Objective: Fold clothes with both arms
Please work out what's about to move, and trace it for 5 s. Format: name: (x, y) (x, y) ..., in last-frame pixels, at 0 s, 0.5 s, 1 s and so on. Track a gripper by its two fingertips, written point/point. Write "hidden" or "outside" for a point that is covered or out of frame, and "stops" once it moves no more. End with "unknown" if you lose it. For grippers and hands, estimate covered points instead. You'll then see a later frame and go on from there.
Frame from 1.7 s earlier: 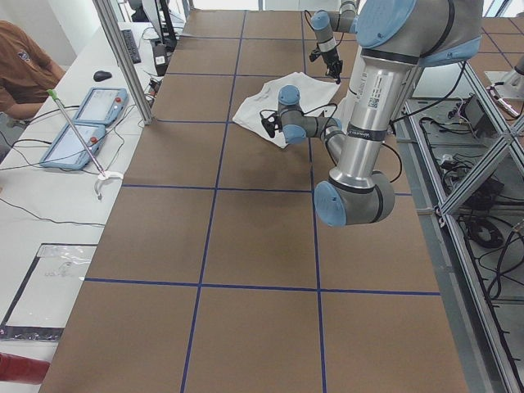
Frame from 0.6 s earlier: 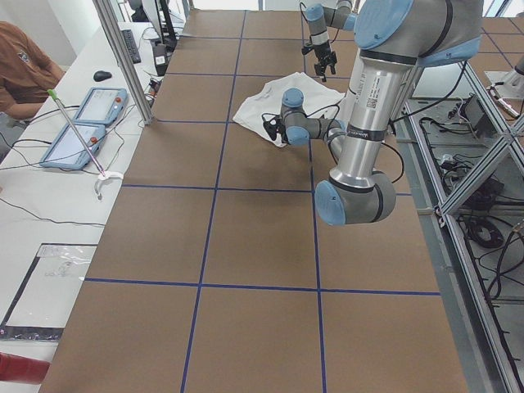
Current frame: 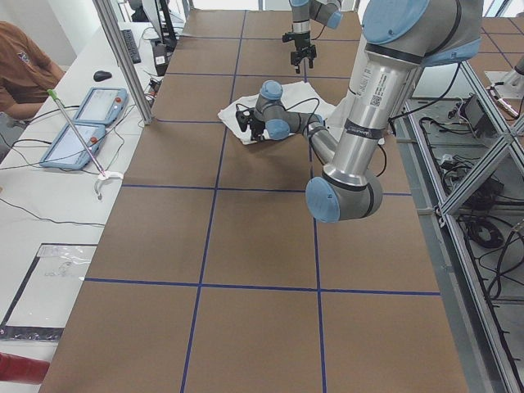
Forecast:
white shirt: (274, 112) (261, 118) (247, 123) stops
robot's left gripper: (251, 139)/(251, 139) (208, 135)/(208, 135) (193, 134)/(192, 133) (198, 133)/(196, 125) (200, 133)/(198, 125) (200, 133)/(198, 125) (209, 135)/(206, 126) (230, 129)/(227, 121) (254, 134)/(250, 126) (272, 140)/(268, 132) (293, 141)/(288, 134)
robot's right gripper: (298, 74)/(310, 69) (278, 73)/(290, 70) (278, 84)/(289, 80) (285, 98)/(297, 94) (288, 106)/(302, 104) (290, 108)/(303, 105) (291, 110)/(302, 107) (291, 110)/(301, 108) (292, 110)/(299, 108) (295, 108)/(295, 108) (295, 104)/(296, 104)

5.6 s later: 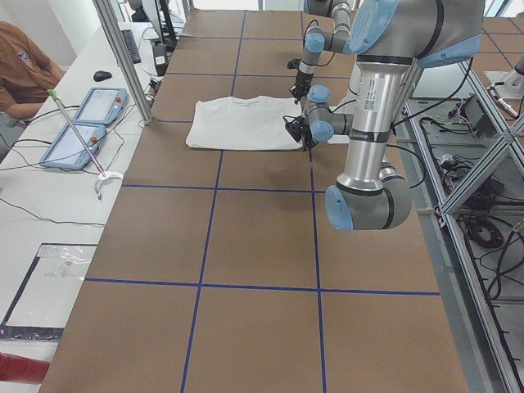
white shirt: (245, 124) (245, 124) (252, 124) (266, 124) (261, 125) (254, 126) (250, 127) (246, 128) stops
robot's left gripper: (304, 150)/(297, 142) (299, 146)/(298, 145) (303, 136)/(303, 135) (324, 117)/(324, 117) (306, 107)/(306, 107) (267, 113)/(267, 112) (240, 124)/(239, 124) (226, 133)/(226, 133) (215, 143)/(213, 137) (202, 148)/(201, 139) (196, 171)/(201, 161)
robot's right gripper: (296, 104)/(296, 104) (296, 104)/(296, 104) (297, 102)/(298, 102) (310, 92)/(310, 92) (296, 82)/(296, 81) (262, 84)/(262, 84) (239, 96)/(239, 96) (228, 103)/(229, 103) (213, 100)/(223, 97) (208, 80)/(220, 75) (218, 48)/(225, 42)

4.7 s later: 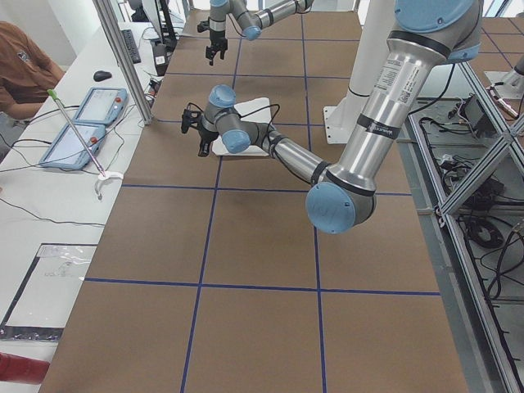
robot's left gripper: (200, 156)/(202, 147) (192, 192)/(199, 182) (200, 235)/(211, 223) (206, 246)/(223, 224) (207, 257)/(221, 232) (205, 262)/(217, 236) (208, 267)/(218, 240) (205, 264)/(216, 237) (207, 264)/(218, 236) (205, 257)/(217, 230) (204, 255)/(216, 229)
robot's right gripper: (212, 66)/(222, 60) (225, 34)/(229, 27) (242, 14)/(243, 8) (251, 8)/(251, 2) (254, 8)/(254, 2) (253, 7)/(253, 0) (253, 7)/(253, 1) (253, 6)/(252, 0) (254, 7)/(253, 1) (255, 12)/(253, 6) (257, 13)/(255, 7)

